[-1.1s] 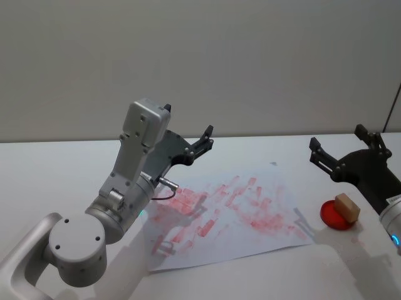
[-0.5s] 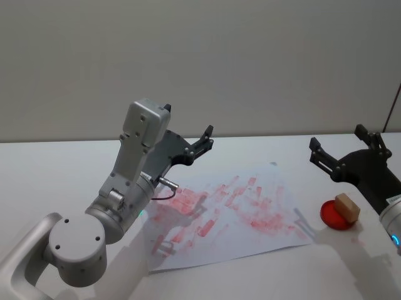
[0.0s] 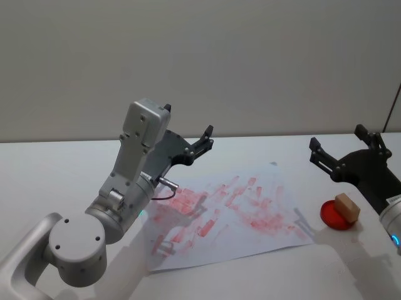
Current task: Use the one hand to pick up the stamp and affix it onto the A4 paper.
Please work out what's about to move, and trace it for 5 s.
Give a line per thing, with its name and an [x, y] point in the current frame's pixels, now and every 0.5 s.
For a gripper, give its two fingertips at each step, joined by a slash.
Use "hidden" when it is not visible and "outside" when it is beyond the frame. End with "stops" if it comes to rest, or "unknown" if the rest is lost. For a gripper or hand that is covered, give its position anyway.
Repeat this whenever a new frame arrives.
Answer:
wooden block stamp: [347, 208] [347, 208] [347, 208] [347, 208] [347, 208] [347, 208] [347, 208] [347, 208] [339, 195] [310, 174] [269, 184]
robot's right gripper: [313, 143]/[355, 130] [323, 149]/[366, 137] [342, 178]/[384, 167] [334, 202]/[374, 190] [331, 214]/[369, 201] [329, 215]/[367, 202] [334, 212]/[358, 203] [342, 209]/[351, 206] [337, 199]/[346, 195] [306, 178]/[314, 173] [266, 189]/[273, 184]

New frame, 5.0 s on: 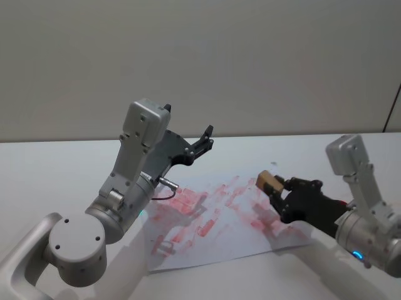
wooden block stamp: [269, 184] [252, 212] [248, 218] [246, 207] [269, 180] [319, 177] [342, 185] [355, 195] [351, 199] [346, 203] [343, 206]
robot's right gripper: [266, 189]/[273, 184] [249, 216]/[255, 211] [245, 224]/[251, 219] [243, 213]/[249, 208] [266, 179]/[273, 174] [317, 177]/[325, 173] [351, 192]/[359, 189] [350, 198]/[359, 195] [342, 201]/[350, 198] [337, 202]/[349, 198] [328, 205]/[356, 195]

